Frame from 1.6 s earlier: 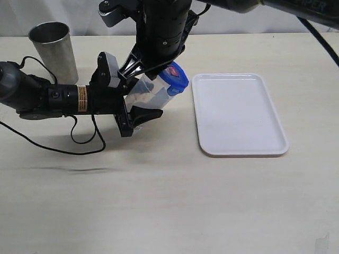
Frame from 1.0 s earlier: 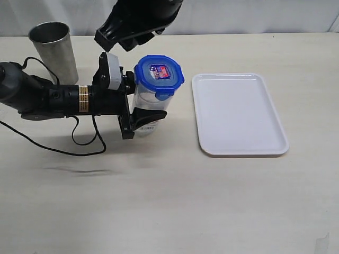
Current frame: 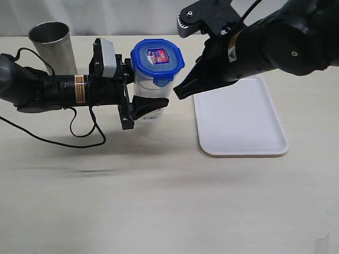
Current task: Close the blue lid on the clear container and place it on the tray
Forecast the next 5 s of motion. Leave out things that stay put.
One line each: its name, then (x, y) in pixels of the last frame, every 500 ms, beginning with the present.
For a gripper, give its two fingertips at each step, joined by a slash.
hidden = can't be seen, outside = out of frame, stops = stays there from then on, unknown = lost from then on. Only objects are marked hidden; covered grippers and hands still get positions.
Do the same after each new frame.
clear plastic container: (153, 89) (152, 90) (152, 90) (152, 90) (152, 90) (152, 90) (152, 90) (153, 89) (160, 81) (166, 74) (178, 67)
blue snap lid: (157, 59) (153, 60) (150, 60) (150, 60) (150, 60) (150, 60) (150, 60) (152, 58) (158, 51) (164, 43) (180, 39)
robot's left gripper: (161, 75)/(168, 102) (161, 75)/(168, 102) (161, 75)/(168, 102) (161, 75)/(168, 102) (161, 75)/(168, 102) (161, 76)/(168, 102) (161, 76)/(168, 102) (161, 76)/(168, 102) (161, 76)/(168, 102) (161, 76)/(168, 102) (191, 45)/(201, 73)
robot's right gripper: (197, 73)/(199, 72) (174, 73)/(176, 71) (230, 4)/(233, 2) outside outside outside outside outside stops

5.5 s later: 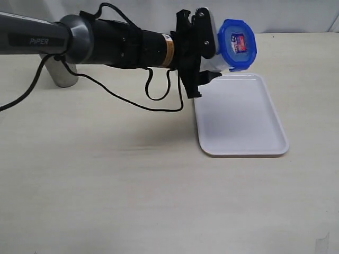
clear plastic container: (213, 57) (216, 57) (218, 54) (220, 55) (247, 72) (263, 86) (259, 90) (256, 95) (254, 96) stops
blue snap lid: (237, 45) (249, 64) (253, 72) (256, 73) (267, 59) (272, 53) (268, 59) (264, 64) (263, 66) stops
robot's left gripper: (217, 43)/(221, 75) (224, 43)/(217, 76) (229, 38)/(212, 68) (229, 36)/(210, 65) (256, 70)/(267, 101) (264, 78)/(281, 100) (260, 79)/(277, 102) (261, 78)/(279, 101) (254, 76)/(276, 103) (250, 84)/(270, 111) (242, 90)/(259, 118)

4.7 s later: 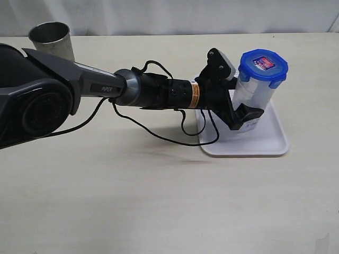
robot's left gripper: (247, 85)/(266, 112) (237, 88)/(252, 116) (218, 96)/(231, 121) (224, 83)/(224, 83) (130, 26)/(130, 26) outside outside outside outside outside outside

